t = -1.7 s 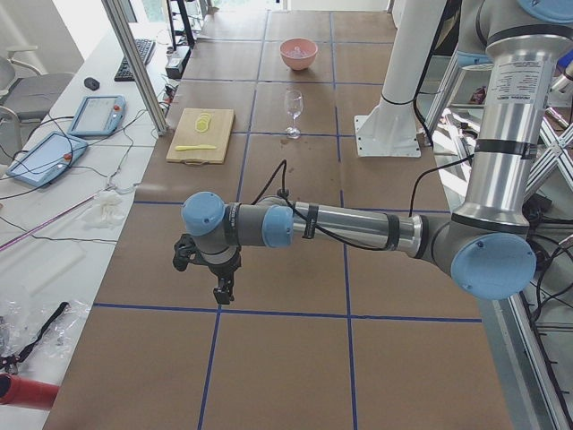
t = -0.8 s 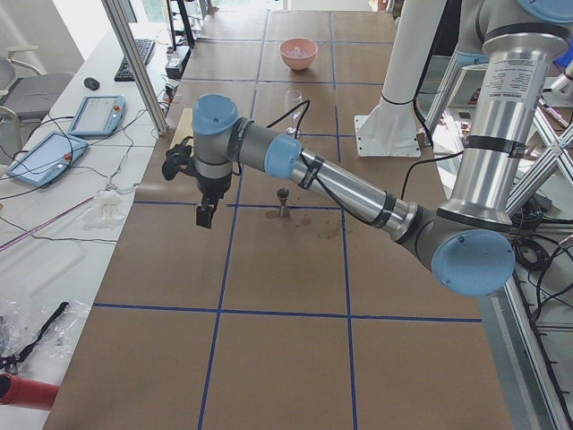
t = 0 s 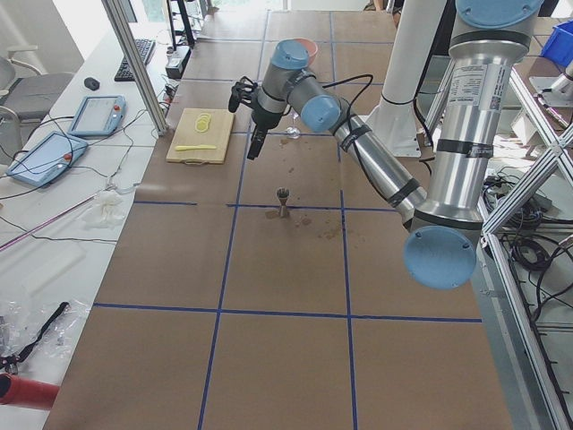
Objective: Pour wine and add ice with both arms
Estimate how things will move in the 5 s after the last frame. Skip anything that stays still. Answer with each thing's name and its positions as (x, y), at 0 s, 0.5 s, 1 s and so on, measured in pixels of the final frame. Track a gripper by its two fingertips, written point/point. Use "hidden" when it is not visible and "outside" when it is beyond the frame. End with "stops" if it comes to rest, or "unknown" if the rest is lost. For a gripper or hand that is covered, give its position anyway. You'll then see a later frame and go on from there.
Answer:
steel jigger: (283, 202) (283, 202) (283, 202) (283, 202) (283, 202) (283, 202) (283, 202) (283, 202) (283, 202) (282, 197) (281, 191)
robot's left gripper: (250, 159)/(256, 138) (279, 177)/(282, 155) (296, 189)/(296, 168) (299, 204)/(297, 184) (288, 212)/(287, 193) (283, 213)/(282, 195) (281, 213)/(280, 198) (280, 212)/(279, 199) (278, 210)/(277, 199) (277, 209)/(276, 203) (276, 197)/(276, 193)

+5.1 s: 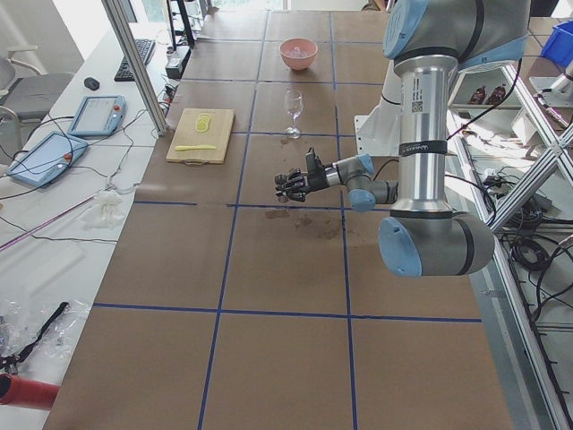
steel jigger: (281, 189) (278, 164) (276, 139) (272, 119) (275, 110) (278, 99) (282, 97) (284, 97) (285, 94) (286, 92) (287, 90)
robot's left gripper: (276, 194)/(276, 190) (276, 171)/(276, 167) (269, 144)/(270, 140) (266, 124)/(267, 121) (269, 116)/(271, 113) (271, 102)/(273, 100) (274, 103)/(276, 102) (279, 102)/(282, 101) (282, 99)/(284, 100) (280, 95)/(282, 98) (280, 92)/(282, 95)
robot's right gripper: outside (272, 8)/(275, 4) (274, 15)/(276, 10) (282, 23)/(284, 18) (291, 32)/(293, 26) (293, 36)/(295, 29) stops

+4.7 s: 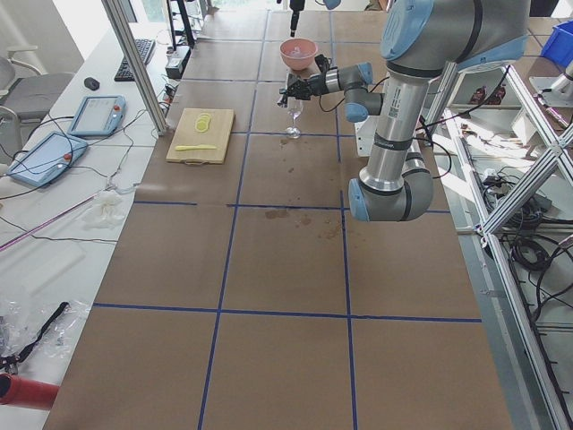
steel jigger: (286, 90) (287, 89) (287, 87) (287, 86) (287, 86) (287, 85) (282, 101) (277, 117) (273, 131) (270, 142) (268, 153)
robot's left gripper: (280, 93)/(282, 96) (280, 91)/(282, 95) (280, 90)/(282, 94) (279, 89)/(280, 94) (278, 89)/(280, 94) (278, 88)/(280, 92) (273, 92)/(274, 97) (268, 115)/(270, 118) (265, 134)/(267, 137) (262, 149)/(264, 152) (260, 156)/(262, 159)
robot's right gripper: (293, 39)/(295, 33) (293, 39)/(295, 33) (293, 39)/(295, 33) (293, 39)/(295, 33) (293, 39)/(295, 33) (293, 39)/(295, 33) (292, 39)/(294, 33) (292, 42)/(294, 34) (295, 48)/(296, 40) (298, 55)/(299, 46) (299, 56)/(299, 50)

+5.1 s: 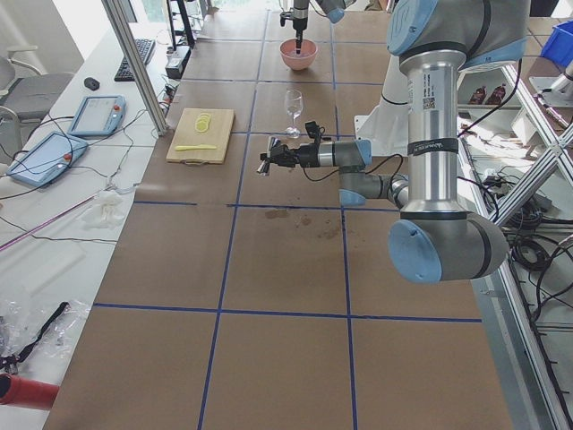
steel jigger: (268, 156) (269, 166) (269, 176) (270, 186) (272, 190) (274, 193) (275, 196) (275, 198) (276, 201) stops
robot's left gripper: (260, 157)/(262, 160) (260, 159)/(262, 162) (260, 175)/(262, 176) (262, 189)/(264, 188) (267, 197)/(269, 193) (270, 197)/(271, 193) (270, 201)/(271, 196) (270, 203)/(271, 198) (270, 204)/(271, 198) (271, 207)/(274, 197) (277, 213)/(284, 196)
robot's right gripper: (299, 56)/(299, 51) (298, 54)/(298, 52) (293, 47)/(293, 45) (288, 41)/(288, 39) (284, 39)/(284, 38) (283, 38)/(283, 36) (282, 38)/(283, 36) (282, 37)/(282, 36) (277, 38)/(277, 37) (278, 42)/(277, 41) (277, 47)/(277, 47)

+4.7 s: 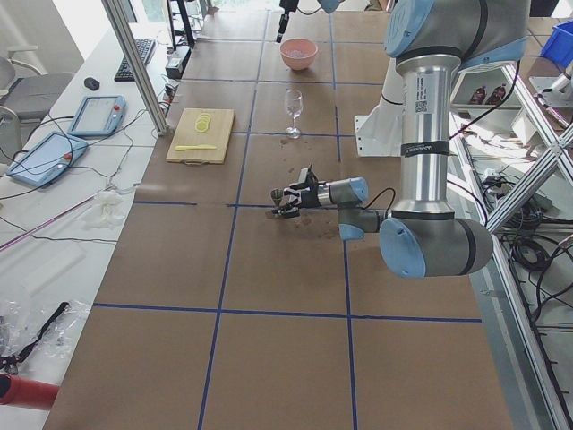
robot's left gripper: (272, 211)/(277, 196) (282, 214)/(290, 197) (298, 213)/(306, 195) (315, 206)/(321, 188) (311, 204)/(316, 185) (298, 198)/(305, 179) (283, 185)/(291, 166) (270, 167)/(279, 150) (251, 152)/(262, 136) (219, 167)/(233, 150) (191, 206)/(208, 185)
robot's right gripper: (278, 45)/(278, 44) (277, 49)/(277, 48) (276, 54)/(276, 53) (275, 66)/(275, 66) (281, 83)/(281, 82) (291, 90)/(290, 89) (294, 93)/(294, 91) (296, 91)/(295, 86) (288, 76)/(289, 71) (269, 56)/(269, 48) (263, 36)/(261, 26)

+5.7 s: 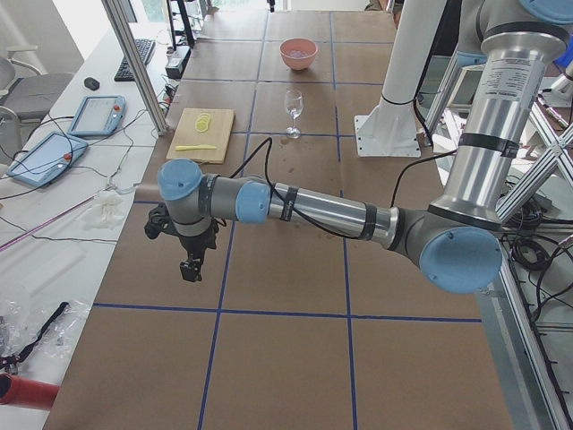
robot's left gripper: (199, 278)/(213, 250) (219, 303)/(229, 271) (233, 314)/(241, 282) stops
robot's right gripper: (274, 15)/(271, 6) (279, 11)/(277, 3) (280, 5)/outside (283, 5)/outside (287, 8)/(287, 2) stops

